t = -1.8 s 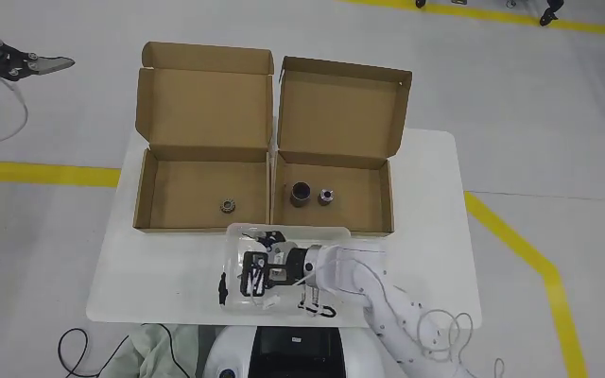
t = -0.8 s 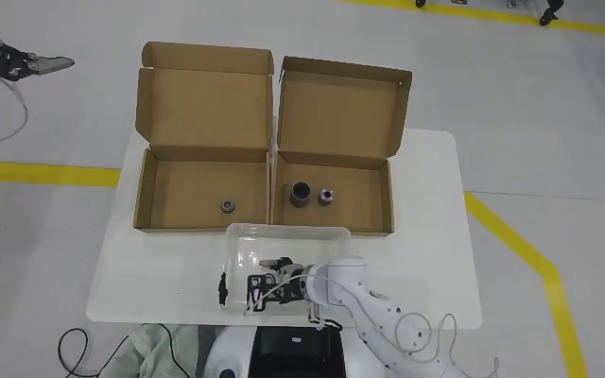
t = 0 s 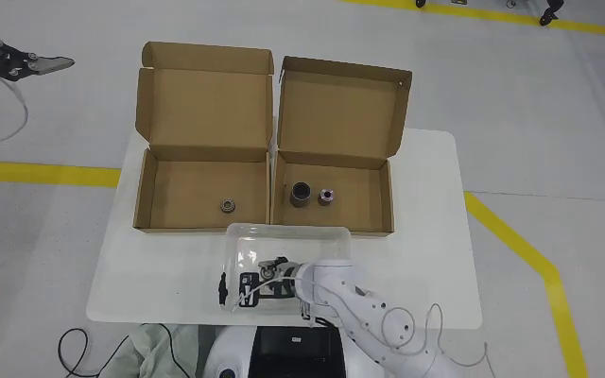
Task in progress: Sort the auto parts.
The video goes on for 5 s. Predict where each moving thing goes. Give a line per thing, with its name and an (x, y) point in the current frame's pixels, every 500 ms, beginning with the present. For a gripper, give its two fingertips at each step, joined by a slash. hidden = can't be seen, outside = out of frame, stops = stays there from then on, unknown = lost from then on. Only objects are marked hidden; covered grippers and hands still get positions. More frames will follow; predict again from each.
metal tapered roller bearing: (268, 273) (262, 260) (264, 225) (265, 193) (260, 169) (250, 143) (244, 148) (239, 163) (236, 171) hidden hidden
robot's right gripper: (265, 282)/(265, 272) (257, 270)/(259, 262) (256, 240)/(259, 230) (257, 203)/(262, 191) (249, 185)/(256, 171) (239, 158)/(246, 143) (241, 146)/(248, 131) (229, 169)/(235, 156) (232, 177)/(236, 168) (230, 180)/(235, 172) (232, 185)/(236, 178)

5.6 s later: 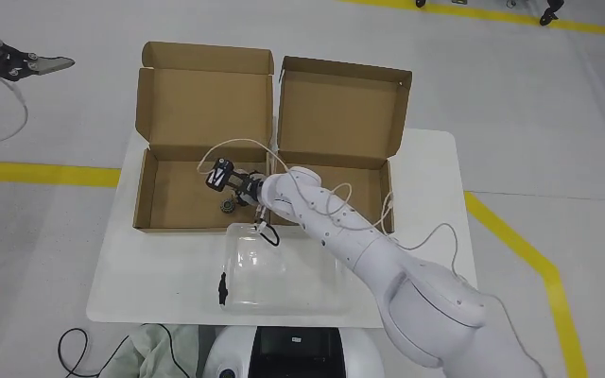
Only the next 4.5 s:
robot's right gripper: (230, 195)/(237, 180) (217, 175)/(227, 157) (215, 185)/(224, 161) (263, 209)/(281, 176) (317, 230)/(361, 184) (355, 240)/(407, 201) (377, 246)/(439, 211) (391, 253)/(458, 223) stops

